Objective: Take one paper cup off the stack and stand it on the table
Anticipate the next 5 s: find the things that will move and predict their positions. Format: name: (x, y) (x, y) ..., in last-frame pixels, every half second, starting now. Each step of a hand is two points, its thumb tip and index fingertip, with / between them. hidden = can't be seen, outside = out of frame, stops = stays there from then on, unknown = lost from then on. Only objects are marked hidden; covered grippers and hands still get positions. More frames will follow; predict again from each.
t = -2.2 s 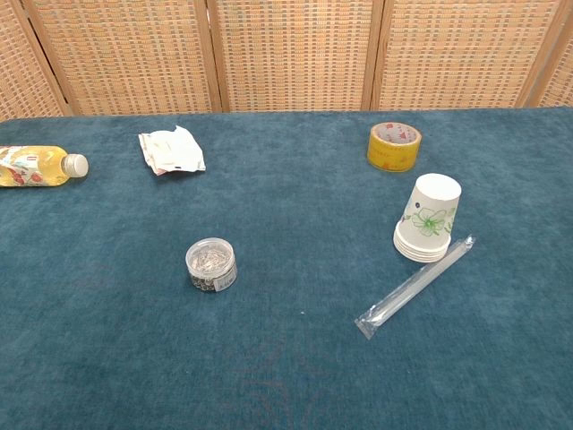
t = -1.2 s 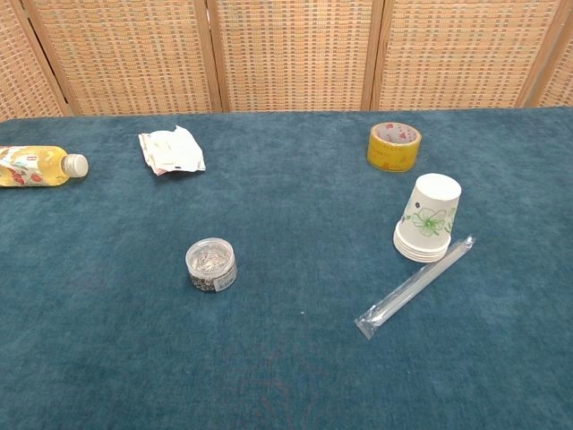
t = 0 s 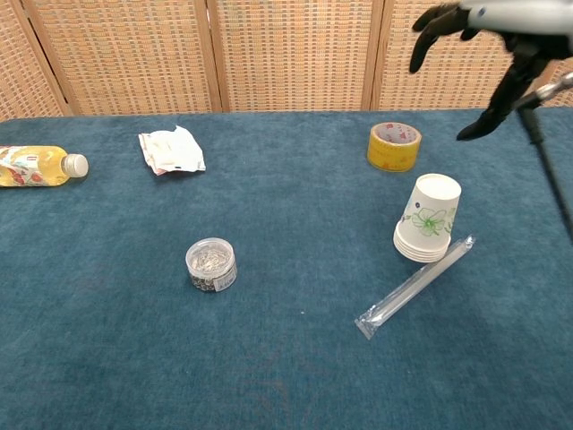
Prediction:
stack of paper cups: (428, 219) (428, 219) (428, 219) (427, 218) (425, 207) (423, 152) (387, 77) (356, 33) (336, 21) (328, 30) (332, 36)
single paper cup: (425, 227) (425, 227) (425, 227) (425, 226) (421, 215) (417, 160) (379, 85) (347, 40) (328, 29) (320, 37) (324, 43)
left robot hand: outside outside outside outside outside outside outside outside outside (72, 140)/(70, 77) (174, 109)/(176, 79)
right robot hand: (459, 137)/(413, 70) (453, 193)/(413, 138) (454, 211)/(417, 160) (450, 225)/(416, 180) (440, 216)/(416, 176) (436, 164)/(423, 117) (407, 81)/(411, 32) (378, 29)/(390, 0) (356, 13)/(370, 0) (345, 23)/(359, 0) (348, 30)/(362, 0)

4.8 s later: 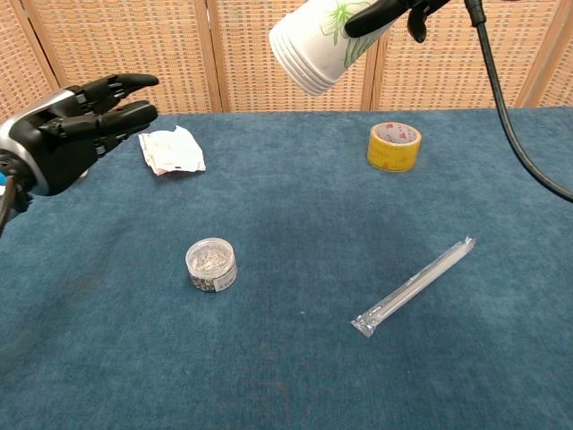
stack of paper cups: (330, 35) (334, 38) (334, 47) (338, 55) (344, 62) (348, 66) (352, 69) (357, 67) (362, 68) (370, 66) (379, 58)
single paper cup: (322, 42) (326, 45) (326, 55) (331, 62) (337, 69) (341, 73) (345, 76) (349, 75) (354, 75) (355, 76) (338, 87)
left robot hand: (154, 112)/(157, 81) (203, 104)/(204, 76) (254, 103)/(251, 81) (270, 103)/(267, 82) (291, 111)/(286, 92) (304, 111)/(298, 94) (312, 111)/(303, 98) (312, 104)/(306, 94) (316, 101)/(310, 92) (319, 101)/(313, 92) (308, 102)/(303, 92)
right robot hand: (347, 29)/(361, 0) (350, 31)/(364, 0) (349, 43)/(365, 0) (354, 52)/(370, 0) (359, 60)/(374, 6) (364, 66)/(372, 8) (367, 70)/(375, 10) (372, 69)/(379, 9) (377, 70)/(384, 10) (385, 69)/(390, 9) (395, 61)/(399, 2)

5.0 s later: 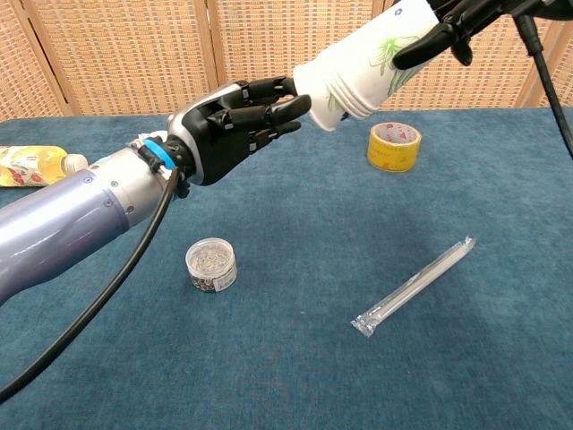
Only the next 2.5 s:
stack of paper cups: (379, 58) (399, 47) (448, 52) (518, 107) (541, 168) (532, 216)
single paper cup: (338, 87) (304, 109) (243, 120) (149, 158) (80, 254) (85, 271)
left robot hand: (308, 102)/(303, 92) (269, 126)/(266, 115) (209, 134)/(207, 114) (108, 157)/(110, 140) (20, 211)/(39, 182) (2, 211)/(3, 145)
right robot hand: (395, 61)/(399, 2) (416, 49)/(423, 0) (464, 59)/(468, 1) (536, 118)/(531, 62) (570, 166)/(556, 108) (571, 170)/(551, 109)

